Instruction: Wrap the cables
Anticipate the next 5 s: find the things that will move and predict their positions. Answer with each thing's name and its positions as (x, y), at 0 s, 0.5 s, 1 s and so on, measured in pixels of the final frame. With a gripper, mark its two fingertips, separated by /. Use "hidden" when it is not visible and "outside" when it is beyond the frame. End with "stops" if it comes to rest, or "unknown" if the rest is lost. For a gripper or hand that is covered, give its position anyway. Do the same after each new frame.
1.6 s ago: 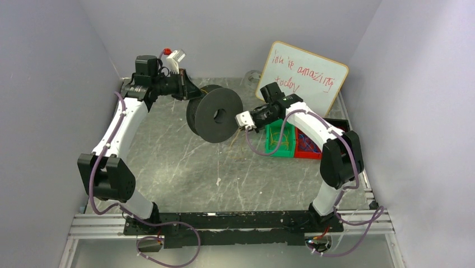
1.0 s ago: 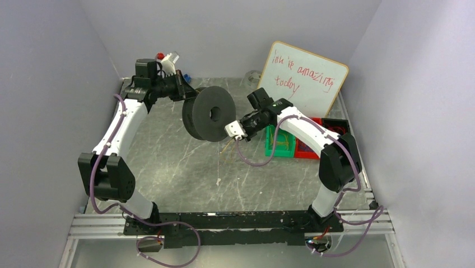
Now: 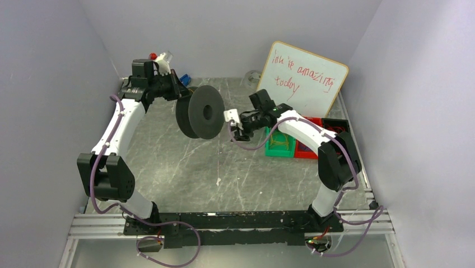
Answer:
black spool: (200, 112) (200, 110) (201, 108) (200, 108) (198, 108) (196, 108) (197, 114) (198, 120) (198, 123) (198, 125) (200, 129)
thin yellow cable: (200, 121) (199, 117) (198, 113) (196, 112) (194, 112) (191, 115) (191, 125) (187, 133) (189, 131) (192, 129) (199, 125)
robot's left gripper: (191, 93)/(191, 93) (191, 89)/(191, 89) (192, 88)/(192, 88) (192, 87)/(192, 87) (189, 86)/(190, 86) (188, 88)/(188, 88) (194, 97)/(194, 97) (194, 103)/(194, 103) (194, 106)/(194, 106) (196, 106)/(196, 106) (205, 108)/(205, 108)
robot's right gripper: (230, 141)/(229, 133) (228, 150)/(224, 139) (227, 143)/(221, 132) (225, 136)/(218, 127) (223, 134)/(223, 134) (215, 142)/(215, 142) (203, 139)/(203, 139) (196, 145)/(196, 145) (192, 137)/(192, 137) (188, 131)/(188, 131) (203, 118)/(203, 118)

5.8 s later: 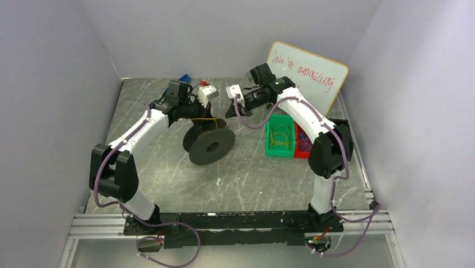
black spool: (209, 141) (210, 138) (210, 129) (211, 125) (212, 127) (213, 123) (216, 115) (217, 113) (215, 111) (213, 108) (211, 109)
thin yellow cable: (208, 124) (208, 120) (208, 113) (209, 110) (210, 112) (210, 109) (212, 104) (213, 106) (211, 106) (208, 103) (206, 103)
robot's left gripper: (214, 122)/(214, 122) (214, 119)/(214, 119) (213, 111)/(213, 111) (209, 106)/(210, 107) (209, 108)/(209, 108) (210, 103)/(210, 103) (213, 95)/(213, 95) (213, 93)/(213, 93) (210, 94)/(210, 94) (208, 90)/(209, 90) (208, 89)/(208, 89)
robot's right gripper: (226, 117)/(226, 117) (234, 120)/(234, 120) (238, 111)/(238, 111) (237, 115)/(237, 115) (244, 117)/(244, 117) (244, 121)/(246, 119) (247, 133)/(246, 125) (249, 154)/(243, 147) (237, 144)/(229, 139) (226, 138)/(218, 133) (222, 136)/(214, 131)

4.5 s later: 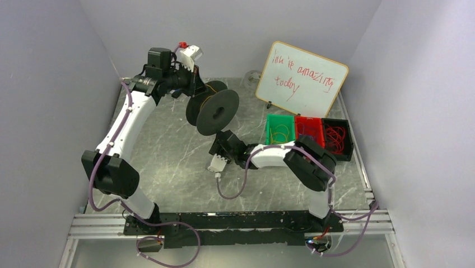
black spool: (212, 108) (211, 109) (210, 110) (207, 111) (206, 117) (209, 118) (212, 119) (215, 119) (219, 118) (221, 117) (223, 115)
thin yellow cable: (207, 102) (206, 103) (204, 103) (203, 105) (200, 115) (205, 117) (209, 118) (214, 117) (219, 115) (223, 114) (226, 115)
robot's left gripper: (208, 90)/(209, 90) (208, 89)/(208, 89) (206, 90)/(206, 90) (200, 92)/(201, 92) (199, 99)/(200, 99) (202, 105)/(202, 105) (206, 105)/(206, 105) (213, 105)/(213, 105) (218, 100)/(218, 100) (214, 104)/(217, 106) (211, 106)/(221, 112)
robot's right gripper: (226, 138)/(218, 133) (222, 136)/(214, 131) (221, 127)/(221, 127) (225, 140)/(225, 140) (216, 155)/(216, 155) (203, 144)/(203, 144) (210, 128)/(210, 128) (218, 121)/(218, 121) (224, 115)/(224, 115) (227, 115)/(227, 115) (233, 109)/(233, 109)

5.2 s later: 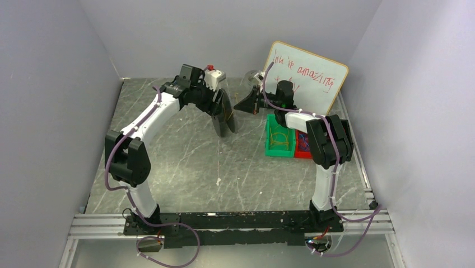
black spool: (223, 113) (221, 111) (219, 108) (219, 105) (219, 104) (219, 104) (219, 104) (219, 105) (219, 105) (219, 104) (219, 101)
robot's left gripper: (212, 106)/(223, 113) (212, 100)/(226, 110) (212, 92)/(226, 103) (221, 88)/(233, 101) (221, 93)/(234, 106) (222, 94)/(234, 104) (226, 95)/(235, 104) (232, 100)/(232, 100) (229, 98)/(229, 98) (223, 93)/(224, 94) (216, 78)/(223, 81)
robot's right gripper: (234, 108)/(234, 108) (231, 110)/(231, 110) (230, 110)/(230, 110) (229, 111)/(229, 111) (228, 112)/(228, 112) (228, 111)/(228, 111) (227, 112)/(227, 112) (227, 112)/(227, 112) (227, 110)/(227, 110) (223, 110)/(223, 110) (224, 118)/(224, 118)

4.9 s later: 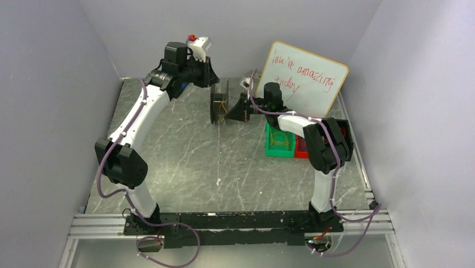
robot's left gripper: (217, 80)/(219, 81) (216, 83)/(229, 90) (216, 90)/(231, 99) (223, 99)/(230, 103) (226, 100)/(228, 101) (223, 100)/(223, 100) (212, 92)/(214, 92) (205, 80)/(213, 81) (217, 95)/(228, 100) (215, 95)/(224, 102) (215, 101)/(224, 106)

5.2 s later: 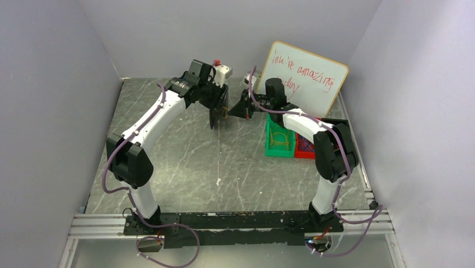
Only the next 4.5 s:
black spool: (219, 107) (219, 105) (219, 103) (219, 101) (219, 103) (219, 105) (221, 101) (223, 95) (225, 88) (226, 85)
thin yellow cable: (224, 110) (224, 110) (223, 110) (223, 110) (221, 109) (218, 108) (220, 105) (221, 100) (221, 95) (222, 92)
robot's left gripper: (215, 103)/(222, 107) (215, 102)/(222, 105) (219, 104)/(223, 105) (221, 105)/(221, 105) (222, 98)/(222, 98) (221, 99)/(221, 99) (221, 92)/(221, 92) stops
robot's right gripper: (228, 113)/(228, 113) (228, 113)/(228, 113) (228, 114)/(228, 114) (228, 114)/(228, 114) (224, 114)/(224, 114) (215, 119)/(215, 118) (224, 111)/(225, 108) (219, 105)/(221, 100) (216, 103)/(219, 98) (217, 101)/(219, 95)

